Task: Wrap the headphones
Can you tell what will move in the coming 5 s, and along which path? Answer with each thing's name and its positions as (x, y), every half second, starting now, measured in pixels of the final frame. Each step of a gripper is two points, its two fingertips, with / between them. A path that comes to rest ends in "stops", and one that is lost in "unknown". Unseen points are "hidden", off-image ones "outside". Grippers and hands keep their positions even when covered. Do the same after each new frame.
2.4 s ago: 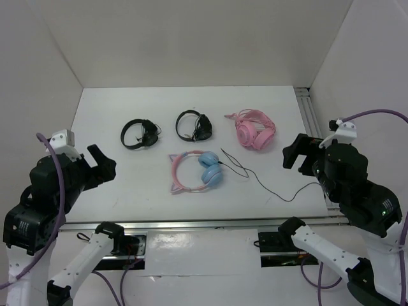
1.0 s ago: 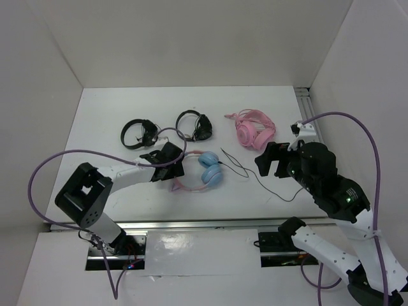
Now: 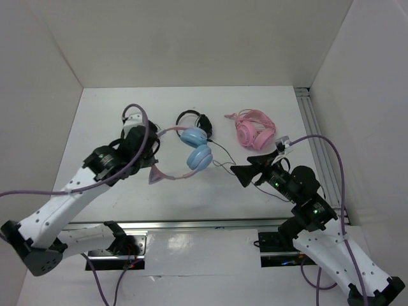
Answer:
pink and blue cat-ear headphones: (183, 153) (165, 153) (155, 147) (147, 150) (181, 185) (193, 203) (185, 200) (178, 201) (177, 168) (178, 149) (181, 142)
robot's left gripper: (150, 156)/(152, 155) (131, 153)/(133, 153) (120, 148)/(122, 148) (110, 150)/(112, 150) (162, 167)/(164, 168) (181, 181)/(182, 182) (170, 172)/(171, 174) (167, 170)/(168, 172) (153, 150)/(155, 151) (143, 135)/(145, 136) (146, 130)/(148, 130)
robot's right gripper: (231, 166)/(247, 158) (211, 166)/(214, 161) (204, 167)/(205, 166) (212, 158)/(212, 158) (220, 155)/(220, 155) (211, 168)/(211, 168) (203, 173)/(203, 173) (187, 175)/(191, 170) (174, 176)/(175, 174) (174, 181)/(175, 178) (179, 183)/(179, 183)

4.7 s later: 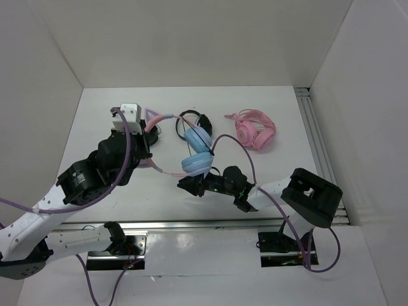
pink and blue cat-ear headphones: (179, 145) (180, 141) (177, 136) (177, 129) (185, 128) (183, 115) (177, 101) (180, 90) (192, 81) (182, 95) (187, 125)
robot's left gripper: (145, 132)/(147, 132) (146, 130)/(148, 129) (137, 132)/(139, 132) (134, 124)/(136, 124) (150, 123)/(152, 123) (147, 107)/(149, 107) (138, 103)/(140, 102) (151, 83)/(153, 82) (153, 78)/(155, 78) (151, 96)/(153, 95) (154, 129)/(156, 129)
robot's right gripper: (177, 185)/(178, 182) (177, 183)/(180, 178) (182, 171)/(182, 171) (213, 133)/(213, 133) (247, 121)/(247, 121) (252, 126)/(254, 126) (262, 143)/(262, 143) (229, 164)/(229, 164) (209, 182)/(209, 182) (200, 193)/(200, 193) (201, 183)/(201, 183)

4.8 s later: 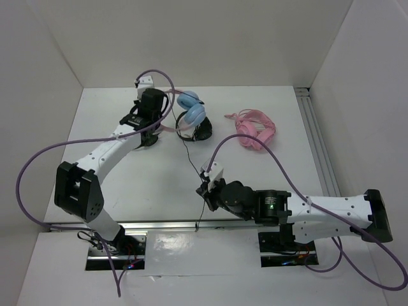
pink and blue cat-ear headphones: (182, 111) (194, 144) (197, 172) (186, 193) (183, 188) (190, 172) (199, 153) (196, 130) (192, 125) (190, 124) (186, 125)
robot's left gripper: (151, 112)/(153, 111) (167, 136)/(168, 136) (169, 156)/(171, 157) (167, 172)/(168, 173) (165, 164)/(166, 165) (166, 148)/(168, 149) (171, 135)/(173, 136) (162, 114)/(164, 114) (156, 113)/(158, 113) (154, 114)/(156, 115) (150, 118)/(152, 118)
robot's right gripper: (197, 190)/(197, 190) (206, 169)/(206, 169) (224, 143)/(224, 143) (235, 129)/(235, 129) (224, 133)/(224, 133) (196, 157)/(196, 157) (184, 157)/(184, 156) (183, 171)/(184, 171) (185, 176)/(187, 174) (185, 181)/(187, 178) (185, 183)/(185, 183)

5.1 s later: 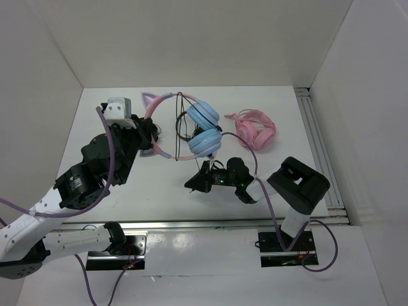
pink and blue cat-ear headphones: (185, 126) (181, 122) (182, 115) (179, 117) (181, 148) (181, 171) (184, 189) (182, 186) (181, 179) (189, 166) (215, 168)
robot's left gripper: (148, 118)/(150, 118) (142, 116)/(144, 116) (141, 113)/(143, 112) (144, 111)/(145, 111) (148, 147)/(150, 147) (157, 162)/(159, 163) (164, 175)/(165, 176) (160, 166)/(161, 167) (159, 155)/(160, 157) (160, 146)/(162, 147) (193, 153)/(195, 154)
robot's right gripper: (184, 184)/(185, 184) (182, 188)/(182, 188) (182, 193)/(183, 192) (179, 206)/(180, 205) (181, 199)/(182, 198) (199, 174)/(200, 173) (207, 156)/(208, 155) (200, 156)/(201, 154) (206, 157)/(216, 147) (229, 143)/(253, 138) (264, 129)/(291, 136)

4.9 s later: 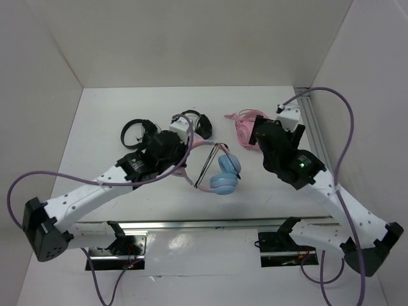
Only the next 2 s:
pink and blue cat-ear headphones: (209, 166) (251, 183) (261, 179) stops
robot's left gripper: (187, 151)/(189, 152) (229, 171)/(230, 171) (235, 170)/(238, 170) (216, 167)/(235, 170) (145, 146)/(170, 144)
robot's right gripper: (261, 130)/(287, 136) (269, 124)/(296, 131) (268, 127)/(295, 133) (257, 132)/(283, 134) (280, 135)/(307, 136)

